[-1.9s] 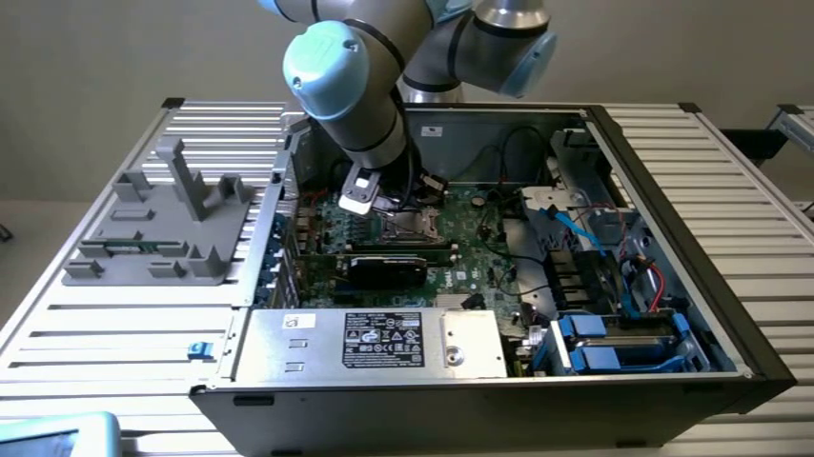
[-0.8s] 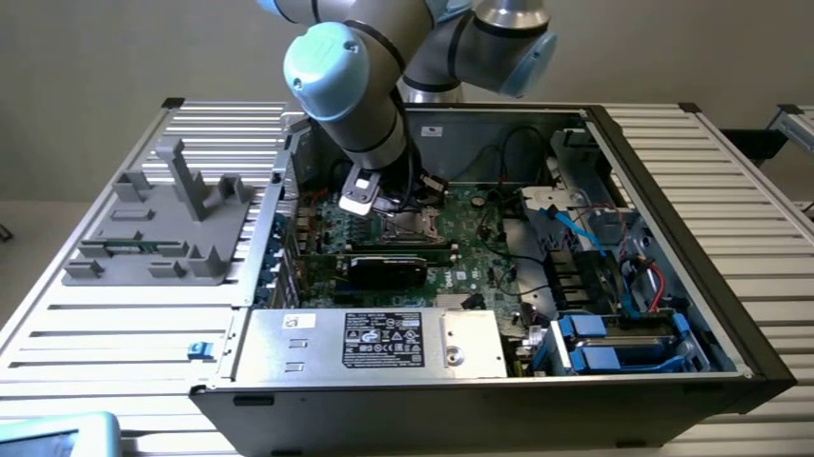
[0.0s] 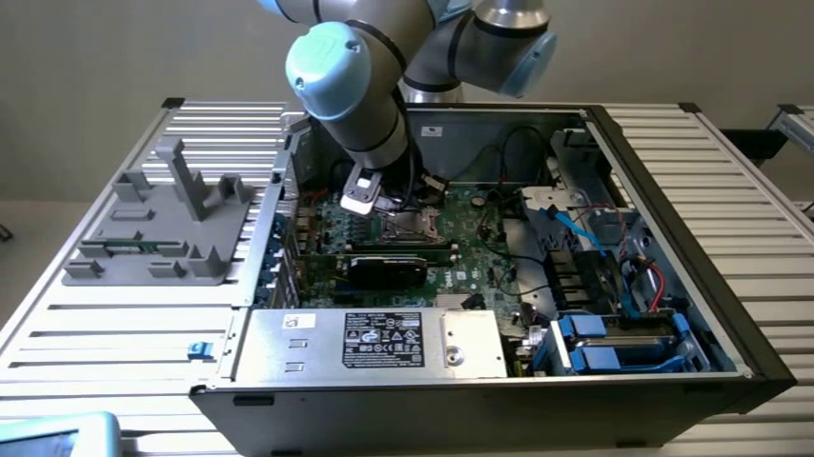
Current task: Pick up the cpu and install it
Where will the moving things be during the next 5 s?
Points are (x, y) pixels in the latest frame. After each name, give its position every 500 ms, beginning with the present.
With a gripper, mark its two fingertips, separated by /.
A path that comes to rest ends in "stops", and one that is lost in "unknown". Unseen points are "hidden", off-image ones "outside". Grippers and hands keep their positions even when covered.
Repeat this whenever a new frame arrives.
gripper: (420, 203)/(421, 204) (420, 203)/(421, 203) (420, 201)/(420, 202) (420, 199)/(421, 199) (420, 192)/(420, 192) (417, 190)/(418, 190) (411, 191)/(411, 191) (406, 192)/(406, 192) stops

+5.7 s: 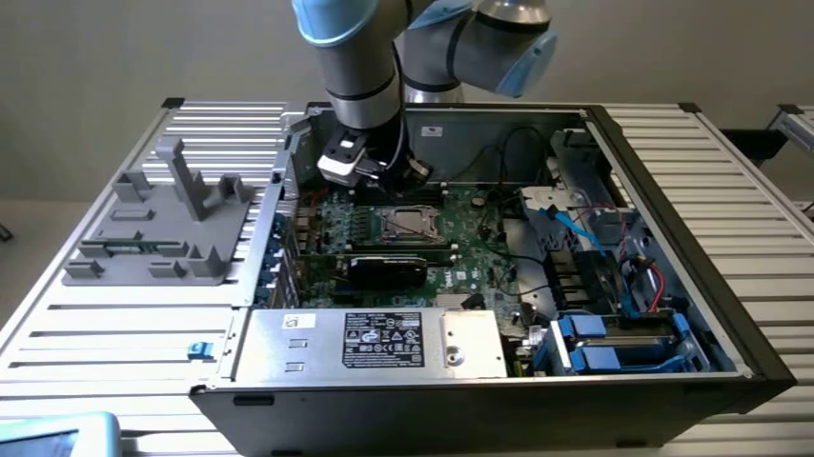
gripper: (397, 202)/(397, 202) (394, 202)/(395, 203) (390, 200)/(391, 201) (389, 196)/(389, 196) (391, 194)/(391, 194) (384, 195)/(385, 195) (382, 193)/(382, 194) (383, 191)/(383, 191) stops

